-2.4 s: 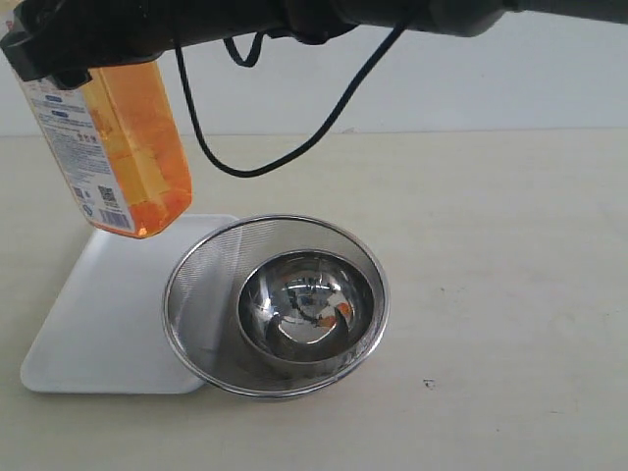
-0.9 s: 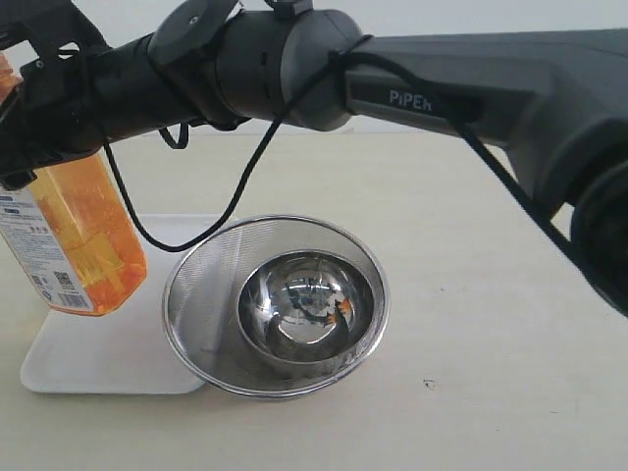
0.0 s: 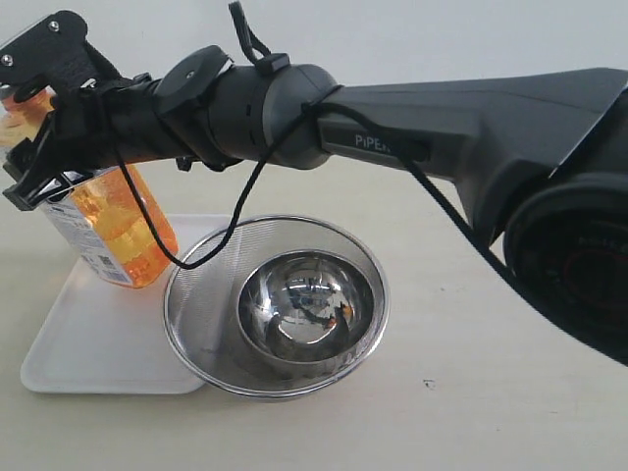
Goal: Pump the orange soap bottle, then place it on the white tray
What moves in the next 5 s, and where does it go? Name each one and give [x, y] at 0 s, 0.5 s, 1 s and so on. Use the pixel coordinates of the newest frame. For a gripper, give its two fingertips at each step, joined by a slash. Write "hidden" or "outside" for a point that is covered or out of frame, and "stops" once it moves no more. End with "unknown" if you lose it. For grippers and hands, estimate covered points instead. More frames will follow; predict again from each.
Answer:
orange soap pump bottle: [90, 198] [88, 209] [86, 218] [86, 212] [84, 210] [84, 209] [83, 209] [81, 210] [78, 210] stops
robot's right gripper: [12, 162]/[64, 117] [13, 183]/[65, 140] [12, 182]/[66, 139] [16, 174]/[74, 134] [14, 166]/[74, 127] [9, 163]/[71, 125] [2, 156]/[65, 117] outside/[58, 90] outside/[49, 60] outside/[45, 89] outside/[35, 1]

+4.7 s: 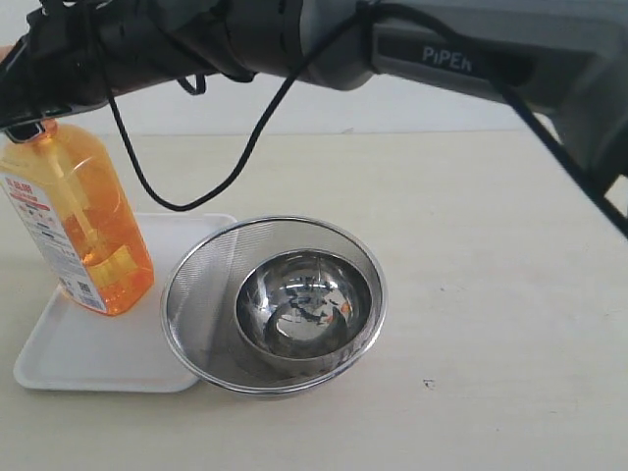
robot's right gripper: outside/[44, 60] outside [122, 23]/outside outside outside [273, 30]/[273, 30] outside outside outside stops

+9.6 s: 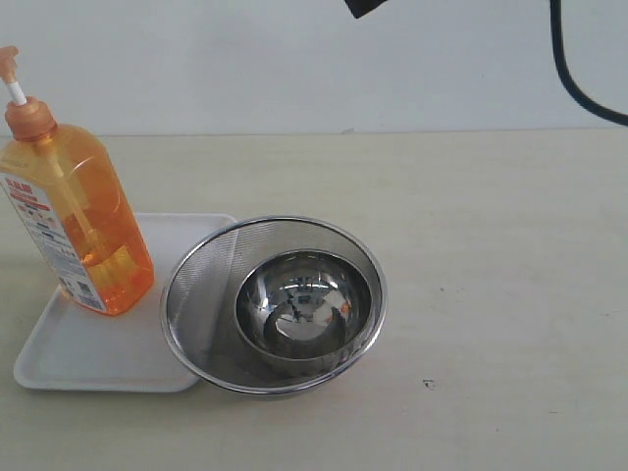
robot's right gripper: outside outside outside outside outside [175, 49]/[175, 49] [136, 102]/[174, 70] [96, 130]/[139, 97] [9, 110]/[76, 68] outside/[60, 77] outside/[64, 85]

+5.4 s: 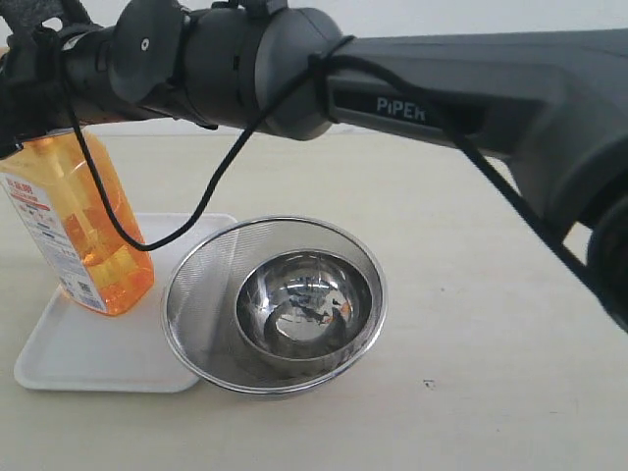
orange soap pump bottle: [74, 209] [74, 209] [74, 209] [72, 196] [70, 181] [68, 165] [100, 171] [133, 177] [123, 200] [102, 226] [101, 227]
robot's right gripper: outside/[37, 80] outside/[43, 104] [0, 124]/[37, 105] outside/[36, 98] outside/[2, 79] [5, 50]/[46, 34] [25, 84]/[66, 66] [73, 72]/[116, 63] [64, 78]/[109, 72] [43, 122]/[87, 111] [22, 101]/[91, 83]

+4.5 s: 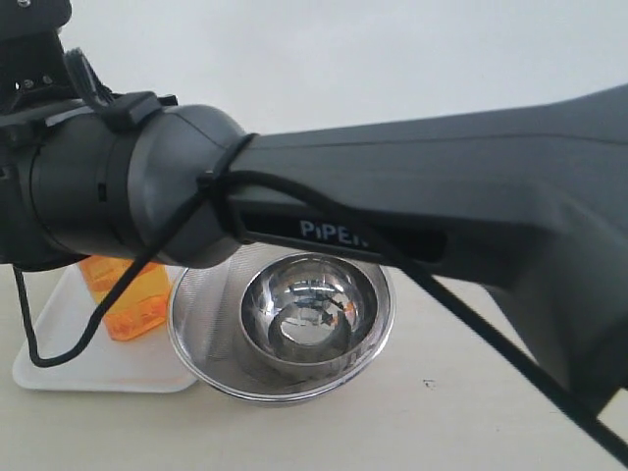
robot's right gripper: [43, 122]/[87, 111] [22, 101]/[91, 83] [13, 117]/[82, 92] outside/[44, 70] outside outside outside [160, 6]/[160, 6] [172, 140]/[192, 116] [113, 125]/[143, 96] [64, 132]/[101, 100]

